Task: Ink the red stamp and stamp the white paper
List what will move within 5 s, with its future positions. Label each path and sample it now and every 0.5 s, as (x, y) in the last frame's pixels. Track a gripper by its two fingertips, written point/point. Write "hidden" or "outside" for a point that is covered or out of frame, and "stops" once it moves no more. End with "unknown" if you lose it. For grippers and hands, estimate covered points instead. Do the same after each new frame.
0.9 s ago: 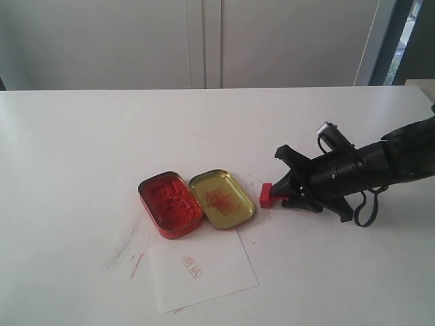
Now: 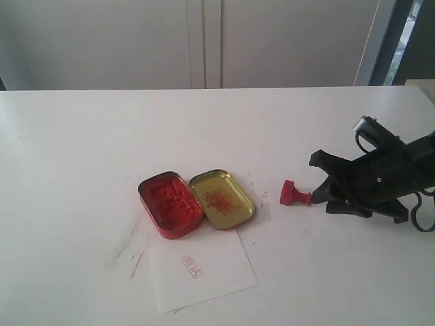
robot's right gripper: (307, 198)/(322, 209) (317, 219)/(318, 219) (359, 226)/(359, 226) (412, 210)/(413, 210) outside outside outside outside outside stops

